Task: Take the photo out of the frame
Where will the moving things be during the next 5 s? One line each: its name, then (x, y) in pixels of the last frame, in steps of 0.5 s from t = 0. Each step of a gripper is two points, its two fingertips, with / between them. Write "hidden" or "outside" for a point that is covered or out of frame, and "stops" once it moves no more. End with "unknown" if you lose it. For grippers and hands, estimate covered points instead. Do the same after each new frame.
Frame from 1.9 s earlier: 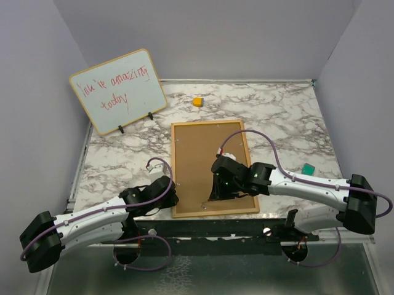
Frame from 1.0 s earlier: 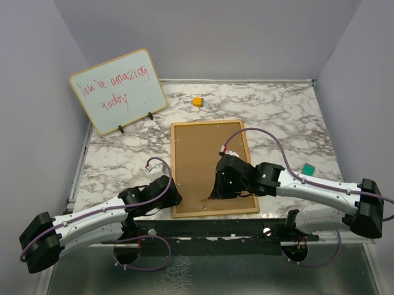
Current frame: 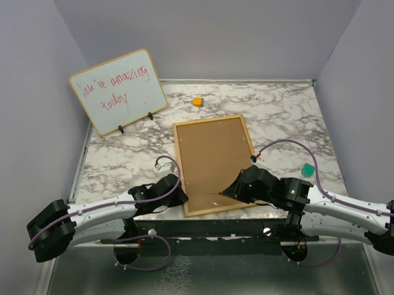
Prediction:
wooden picture frame: (217, 165) (230, 170) stops
small red-handled screwdriver: (222, 194) (225, 193) (231, 193) (233, 188) (226, 191) (219, 195) (215, 196) (213, 194) (211, 193) stops
robot's left gripper: (184, 200)/(187, 199) (195, 205)/(204, 205) (173, 188)/(193, 185) (166, 154)/(186, 151) (177, 158)/(192, 158) (182, 157)/(193, 157) (186, 156)/(191, 156) stops
robot's right gripper: (225, 193)/(228, 194) (228, 193)/(231, 194) (233, 192)/(236, 194) (236, 188)/(238, 190) (229, 194)/(232, 195) (222, 195)/(225, 196) (214, 197)/(217, 198) (207, 194)/(211, 195) (212, 192)/(215, 193) stops

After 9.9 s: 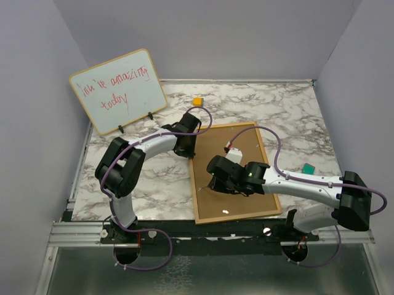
small red-handled screwdriver: (210, 186) (210, 186) (215, 185) (221, 184) (228, 183) (235, 183) (235, 183) (226, 175) (216, 165) (209, 147) (202, 142)
robot's left gripper: (188, 157)/(191, 157) (189, 157)/(192, 157) (188, 156)/(191, 157) (186, 157)/(191, 158) (171, 146)/(190, 148) (178, 135)/(195, 134) (180, 136)/(190, 136) (182, 138)/(185, 137) (176, 140)/(184, 140) (177, 139)/(182, 139) (178, 139)/(181, 139)
robot's right gripper: (211, 186)/(214, 187) (211, 186)/(214, 187) (213, 186)/(217, 187) (220, 184)/(224, 185) (229, 183)/(233, 184) (236, 183)/(240, 184) (235, 185)/(239, 186) (227, 179)/(231, 180) (216, 163)/(219, 164) (204, 147)/(207, 149) (202, 147)/(205, 149)

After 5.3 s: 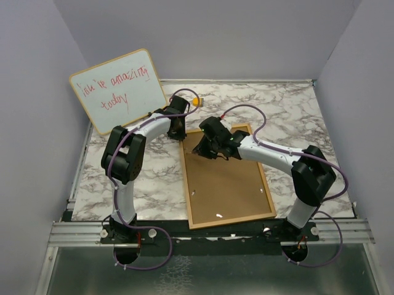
small red-handled screwdriver: (196, 152) (194, 143) stops
robot's right gripper: (195, 151)/(198, 153) (193, 143)/(196, 144) (193, 144)/(196, 145) (193, 144)/(197, 145) (194, 145)/(197, 147) (195, 147)/(198, 148) (192, 145)/(195, 146) stops

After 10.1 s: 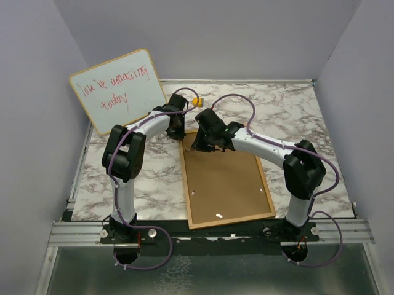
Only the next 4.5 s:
wooden picture frame: (223, 175) (223, 175) (223, 175) (223, 175) (223, 175) (223, 175) (223, 176) (221, 177) (215, 178) (215, 178)
small red-handled screwdriver: (195, 148) (195, 149) (195, 149) (195, 149) (195, 149) (196, 149) (206, 148) (215, 147) hidden hidden
robot's left gripper: (178, 139)/(181, 139) (178, 139)/(181, 139) (178, 139)/(181, 139) (178, 139)/(181, 139) (178, 139)/(181, 139) (179, 139)/(181, 139) (178, 139)/(181, 139) (175, 141)/(177, 141) (160, 141)/(172, 145) (175, 131)/(188, 135)
robot's right gripper: (193, 149)/(197, 149) (194, 149)/(197, 150) (194, 148)/(198, 149) (194, 149)/(197, 150) (194, 150)/(197, 151) (195, 149)/(199, 150) (201, 146)/(204, 146) (218, 147)/(222, 148) (232, 147)/(236, 148) (244, 145)/(248, 147)

